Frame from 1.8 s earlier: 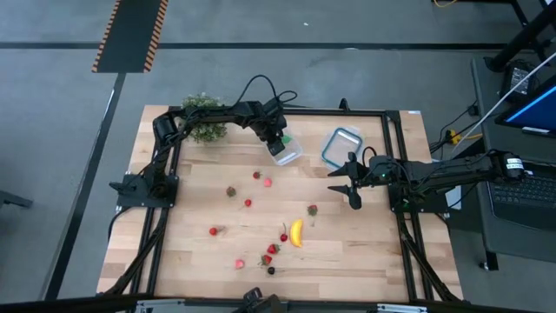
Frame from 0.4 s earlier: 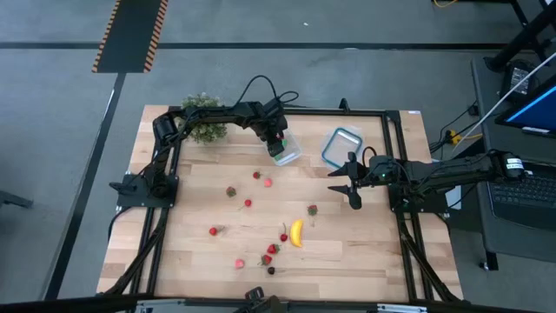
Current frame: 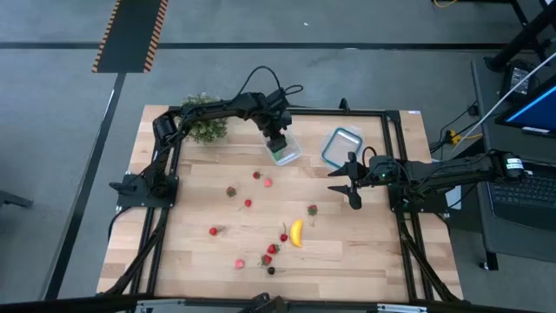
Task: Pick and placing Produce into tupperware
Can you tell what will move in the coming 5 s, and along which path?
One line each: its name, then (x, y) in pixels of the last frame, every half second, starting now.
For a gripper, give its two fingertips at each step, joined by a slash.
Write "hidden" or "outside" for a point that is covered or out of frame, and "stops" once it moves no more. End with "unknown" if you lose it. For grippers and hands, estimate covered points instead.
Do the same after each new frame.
robot's left gripper: (282, 140)/(284, 147) (288, 155)/(288, 162) (298, 182)/(297, 191) (293, 193)/(292, 202) (271, 195)/(270, 205) (256, 194)/(256, 203) (248, 195)/(248, 204) stops
robot's right gripper: (328, 188)/(328, 176) (328, 188)/(328, 176) (329, 192)/(328, 180) (331, 200)/(329, 188) (328, 196)/(326, 184) (311, 208)/(307, 196) (304, 220)/(297, 209) (304, 230)/(295, 221) (304, 232)/(294, 225) (300, 234)/(290, 228) (300, 233)/(293, 229)

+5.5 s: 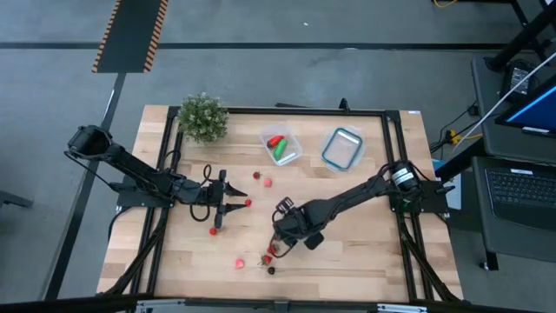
yellow banana: hidden hidden hidden (295, 192) (307, 191) (321, 190) (328, 186) (328, 170) (319, 156) (305, 153) (291, 150)
robot's right gripper: (295, 228)/(290, 221) (293, 215)/(291, 207) (292, 210)/(290, 202) (295, 197)/(294, 188) (308, 193)/(308, 185) (319, 193)/(318, 184) (323, 190)/(323, 181) (324, 173)/(326, 166) (315, 160)/(318, 152) (296, 155)/(296, 148) (290, 153)/(288, 145)

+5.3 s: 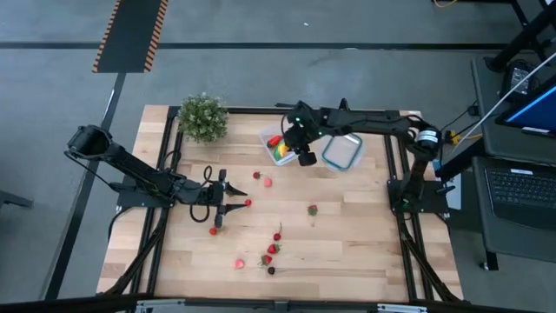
robot's right gripper: (288, 151)/(286, 144) (289, 155)/(286, 148) (289, 154)/(286, 147) (287, 157)/(284, 151) (288, 159)/(285, 152) (288, 158)/(284, 149) (287, 155)/(285, 151) (286, 144)/(285, 144) (292, 146)/(292, 146) (307, 151)/(307, 151) (321, 164)/(321, 164)

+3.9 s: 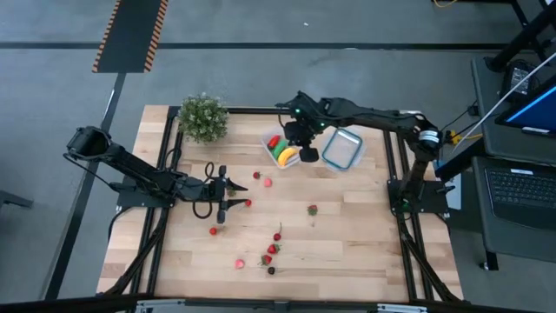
robot's left gripper: (249, 191)/(249, 200) (249, 192)/(249, 201) (249, 192)/(249, 201) (249, 191)/(249, 200) (249, 191)/(249, 200) (250, 191)/(250, 200) (249, 193)/(249, 202) (248, 191)/(248, 200) (245, 195)/(247, 204) (247, 200)/(249, 210) (241, 206)/(244, 215)
robot's right gripper: (290, 145)/(290, 145) (303, 150)/(303, 150) (319, 162)/(319, 162) (329, 175)/(329, 175) (331, 185)/(331, 185) (329, 190)/(329, 190) stops

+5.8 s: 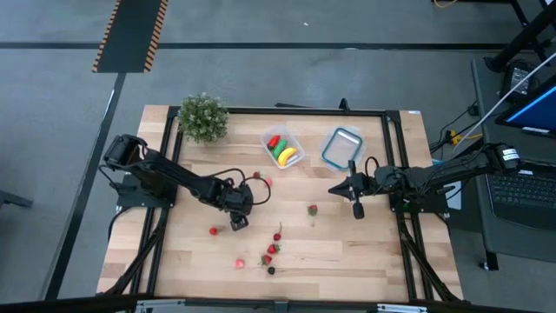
bright red cherry: hidden hidden hidden hidden (252, 197) (254, 194) (259, 186) (269, 169) (277, 156) (283, 151) (290, 151)
robot's left gripper: (241, 203)/(245, 212) (241, 204)/(243, 209) (242, 206)/(242, 206) (242, 204)/(242, 204) (252, 200)/(252, 200) (255, 204)/(255, 204) (260, 179)/(260, 179) (264, 164)/(264, 164) (277, 158)/(277, 158) (278, 152)/(278, 152) (290, 154)/(290, 154)

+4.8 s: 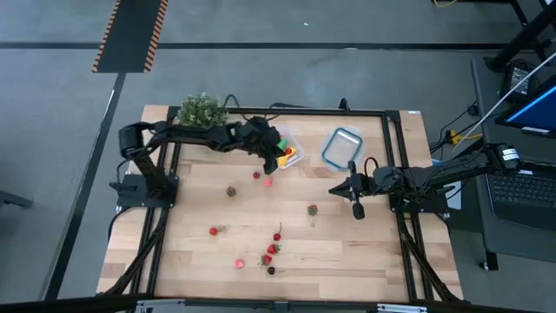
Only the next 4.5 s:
robot's left gripper: (286, 154)/(286, 154) (292, 155)/(292, 155) (290, 158)/(290, 158) (291, 159)/(291, 159) (291, 156)/(291, 159) (292, 157)/(292, 160) (283, 176)/(283, 178) (263, 183)/(263, 183) (256, 189)/(256, 190) (255, 195)/(255, 196)
robot's right gripper: (329, 193)/(329, 192) (329, 193)/(329, 192) (329, 193)/(329, 192) (329, 193)/(329, 192) (329, 193)/(329, 192) (329, 193)/(329, 192) (329, 194)/(329, 193) (327, 203)/(325, 192) (325, 207)/(321, 195) (322, 213)/(317, 202)

